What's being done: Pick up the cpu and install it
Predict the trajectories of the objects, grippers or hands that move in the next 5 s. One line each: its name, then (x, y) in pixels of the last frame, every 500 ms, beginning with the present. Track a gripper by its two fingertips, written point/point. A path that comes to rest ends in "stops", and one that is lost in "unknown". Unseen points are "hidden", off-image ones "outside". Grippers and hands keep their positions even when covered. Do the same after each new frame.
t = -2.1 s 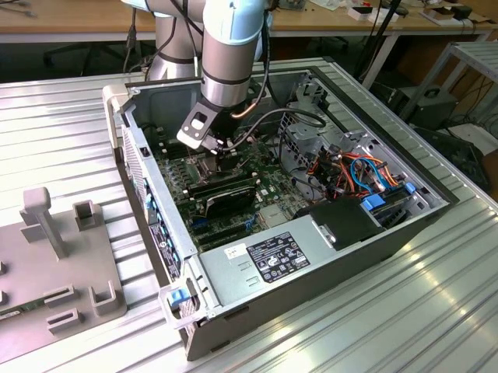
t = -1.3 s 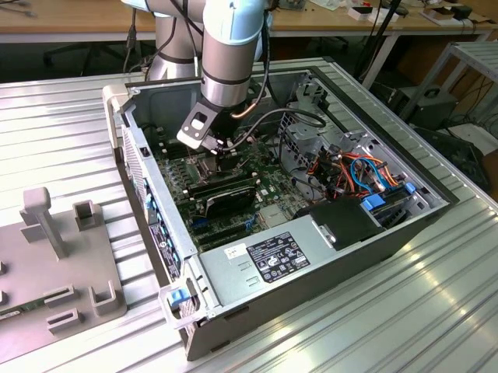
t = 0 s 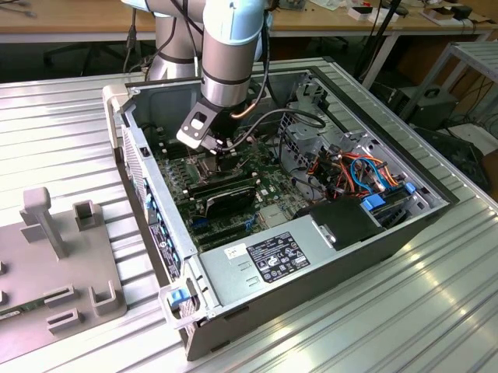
gripper: (220, 173)/(212, 157) (220, 173)/(212, 157) (220, 173)/(212, 157) (220, 173)/(212, 157) (221, 174)/(211, 156) (221, 172)/(212, 154) (222, 169)/(212, 151) (223, 164)/(213, 146) stops

